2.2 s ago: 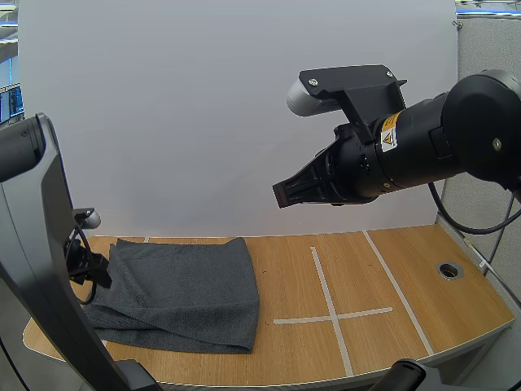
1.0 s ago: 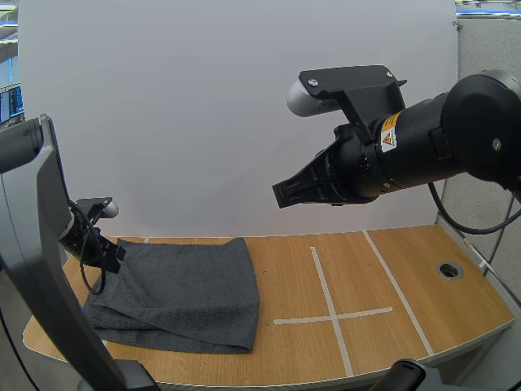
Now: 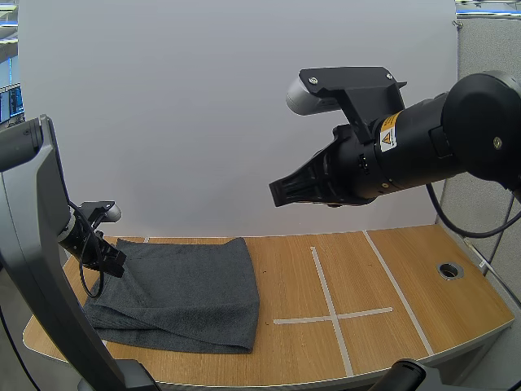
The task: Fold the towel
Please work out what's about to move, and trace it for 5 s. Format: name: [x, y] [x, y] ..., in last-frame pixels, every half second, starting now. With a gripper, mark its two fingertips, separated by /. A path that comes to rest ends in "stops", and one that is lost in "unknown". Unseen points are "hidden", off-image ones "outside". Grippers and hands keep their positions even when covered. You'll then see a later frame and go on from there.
left gripper: [125, 258]/[121, 275] [122, 263]/[118, 279] [118, 269]/[114, 284] [113, 277]/[109, 289] [114, 283]/[111, 295] [117, 293]/[114, 306] [120, 292]/[114, 305] [128, 299]/[125, 309] [114, 316]/[116, 327] [112, 296]/[111, 307] [110, 276]/[106, 286]
right gripper: [271, 187]/[277, 204] [224, 210]/[229, 223] [203, 234]/[208, 244] [200, 258]/[204, 266] [201, 273]/[204, 281] stops

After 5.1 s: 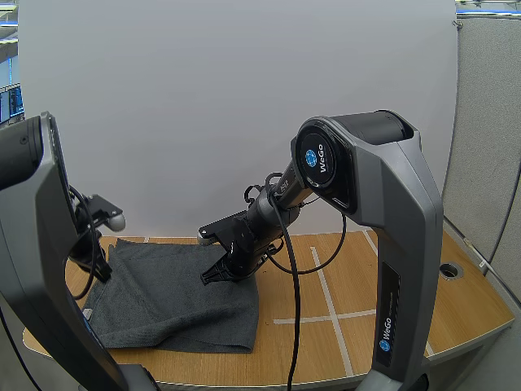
left gripper: [110, 272]/[105, 282] [111, 261]/[106, 269] [111, 250]/[108, 255] [114, 246]/[111, 251] [119, 247]/[115, 252] [122, 248]/[119, 253] [121, 250]/[118, 255] [119, 252]/[117, 257] [120, 255]/[117, 260] [117, 249]/[114, 254] [115, 249]/[112, 253]
right gripper: [201, 276]/[204, 284] [215, 255]/[219, 265] [229, 235]/[234, 246] [241, 225]/[247, 237] [253, 222]/[259, 236] [262, 220]/[268, 235] [264, 221]/[270, 235] stops

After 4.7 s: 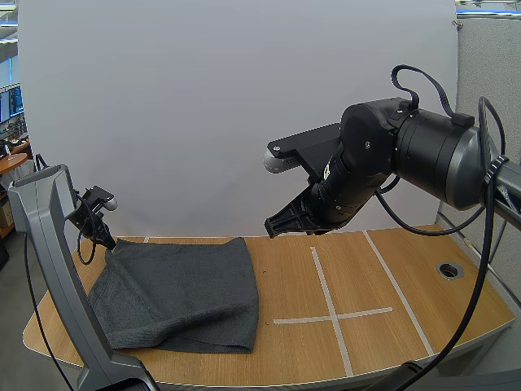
left gripper: [114, 244]/[112, 249] [116, 252]/[113, 256] [113, 250]/[110, 254] [112, 249]/[109, 253] [109, 253]/[106, 258] [112, 248]/[110, 253] [118, 248]/[115, 253] [126, 246]/[123, 252] [121, 249]/[118, 255] [122, 256]/[120, 261] [115, 253]/[113, 257]

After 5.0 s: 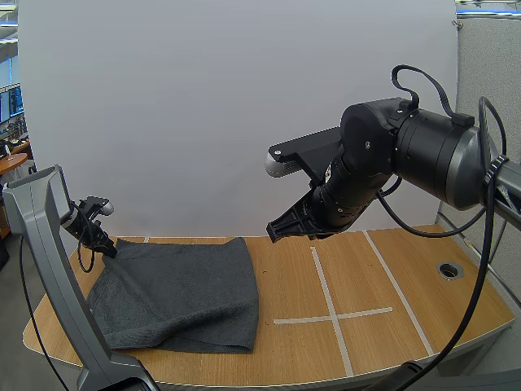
left gripper: [115, 253]/[113, 257] [117, 243]/[115, 247] [133, 223]/[131, 227] [132, 233]/[129, 237] [129, 233]/[127, 237] [127, 235]/[125, 239] [127, 239]/[125, 242] [128, 237]/[125, 241] [126, 234]/[124, 239] [122, 254]/[119, 260] [119, 275]/[115, 280]

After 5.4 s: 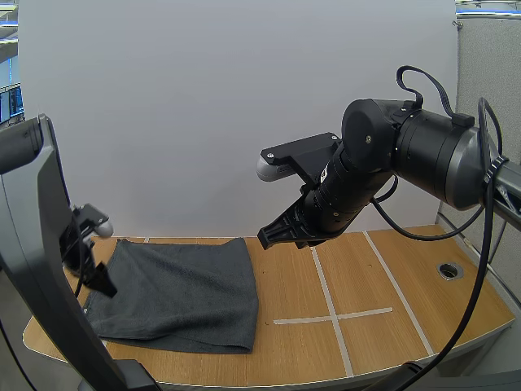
left gripper: [116, 291]/[112, 296] [102, 300]/[99, 307] [88, 309]/[85, 318] [75, 319]/[72, 328] [75, 319]/[72, 328] [75, 319]/[72, 328] [75, 319]/[72, 328] [71, 315]/[69, 325] [69, 307]/[68, 318] [81, 312]/[77, 321] [90, 324]/[89, 333]

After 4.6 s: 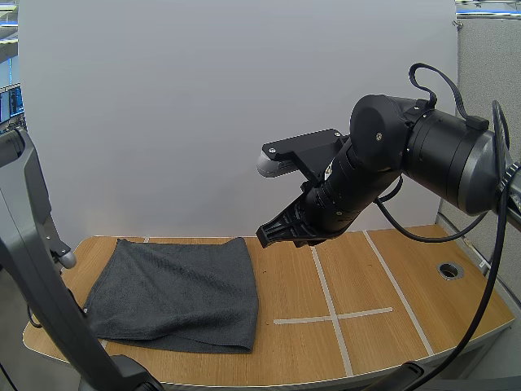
left gripper: [85, 314]/[80, 323] [91, 326]/[91, 336] [95, 325]/[91, 334] [98, 328]/[94, 335] [97, 328]/[95, 333] [86, 317]/[84, 321] [79, 310]/[78, 314] [80, 308]/[77, 316] [81, 307]/[77, 319] [87, 314]/[82, 323] [94, 322]/[90, 329]

